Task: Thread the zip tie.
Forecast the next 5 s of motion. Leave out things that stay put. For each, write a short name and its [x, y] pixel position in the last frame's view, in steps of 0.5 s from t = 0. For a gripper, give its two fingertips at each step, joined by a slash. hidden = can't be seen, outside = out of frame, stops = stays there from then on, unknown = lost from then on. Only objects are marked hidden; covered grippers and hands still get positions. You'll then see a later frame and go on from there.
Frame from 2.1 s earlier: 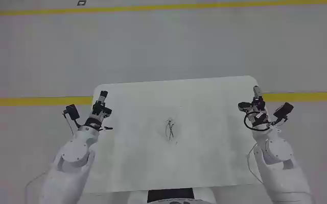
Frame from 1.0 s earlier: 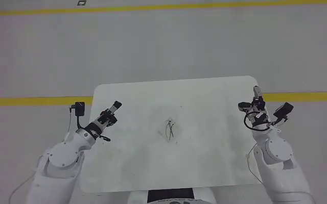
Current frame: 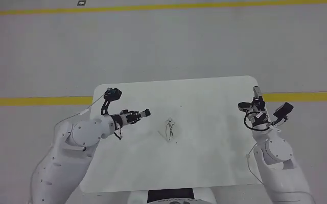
robot's left gripper: [126, 117]/[148, 112] [135, 118]/[158, 116] [143, 115]/[170, 122] [148, 117]/[175, 125] [153, 118]/[179, 129] [153, 118]/[179, 129] [155, 118]/[181, 126] [156, 120]/[182, 129] [157, 122]/[183, 131] [162, 124]/[176, 128] [166, 126]/[174, 129]

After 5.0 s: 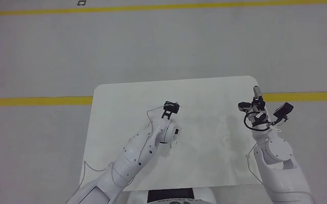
robot's left gripper: [166, 126]/[174, 129] [167, 129]/[173, 130] [167, 128]/[172, 130] [168, 129]/[171, 130] [170, 127]/[170, 127] [168, 128]/[168, 128] [170, 123]/[170, 123] [172, 122]/[172, 122] [167, 121]/[177, 125] [169, 123]/[176, 126] [170, 124]/[175, 126]

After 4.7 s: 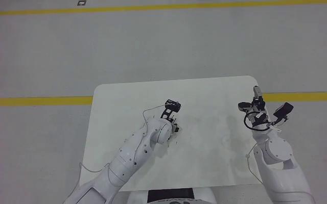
black zip tie: [173, 127] [173, 127] [172, 128] [169, 130] [163, 127] [156, 125] [149, 127] [146, 124] [144, 119] [143, 113] [139, 106]
robot's left gripper: [170, 123]/[175, 126] [170, 123]/[174, 125] [172, 124]/[172, 124] [165, 124]/[166, 124] [163, 125]/[164, 125] [153, 117]/[153, 117] [152, 124]/[152, 124] [150, 127]/[150, 128] [150, 121]/[150, 121] [144, 109]/[145, 109] [144, 106]/[144, 106]

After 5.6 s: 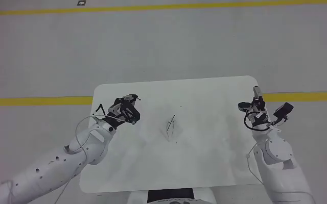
robot's right gripper: [257, 86]/[242, 104] [214, 87]/[211, 105] [197, 96]/[200, 112] [171, 103]/[180, 116] [157, 106]/[168, 118] [155, 100]/[163, 118] [152, 96]/[160, 114] [150, 97]/[158, 115] [149, 98]/[154, 111] [146, 99]/[147, 104] [145, 99]/[145, 101]

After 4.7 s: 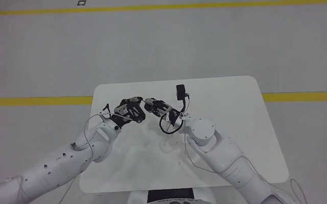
black zip tie: [138, 99] [138, 99] [142, 98] [145, 98] [149, 97] [155, 97] [159, 97] [158, 98] [157, 98] [156, 100] [155, 101]
robot's left gripper: [139, 96]/[139, 96] [139, 96]/[139, 96] [139, 96]/[139, 96] [135, 92]/[142, 101] [127, 88]/[144, 114] [127, 91]/[144, 117] [132, 98]/[148, 122] [128, 91]/[144, 116] [123, 82]/[141, 105] [128, 75]/[146, 91] [133, 86]/[148, 96]
robot's right gripper: [145, 100]/[146, 102] [144, 99]/[145, 101] [143, 100]/[143, 101] [146, 99]/[146, 100] [157, 98]/[157, 99] [162, 98]/[162, 98] [165, 98]/[165, 98] [164, 99]/[164, 99] [163, 100]/[163, 100] [163, 102]/[163, 102] [161, 103]/[161, 103]

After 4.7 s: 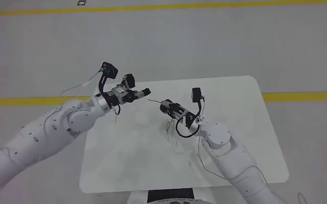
black zip tie: [155, 101] [155, 101] [155, 101] [155, 100] [155, 100] [152, 103] [147, 108] [142, 116] [141, 118] [142, 120] [143, 122]
robot's left gripper: [131, 78]/[148, 92] [133, 87]/[147, 95] [129, 93]/[137, 94] [123, 110]/[111, 109] [133, 115]/[127, 112] [138, 121]/[133, 118] [139, 120]/[133, 114] [144, 124]/[137, 116] [149, 124]/[141, 117] [148, 127]/[140, 118] [149, 128]/[141, 120]
robot's right gripper: [161, 103]/[161, 103] [160, 102]/[161, 103] [161, 102]/[161, 102] [161, 102]/[161, 102] [161, 102]/[161, 102] [161, 102]/[161, 102] [156, 107]/[156, 107] [150, 116]/[150, 117] [148, 118]/[148, 118] [151, 123]/[151, 123] [151, 123]/[151, 124]

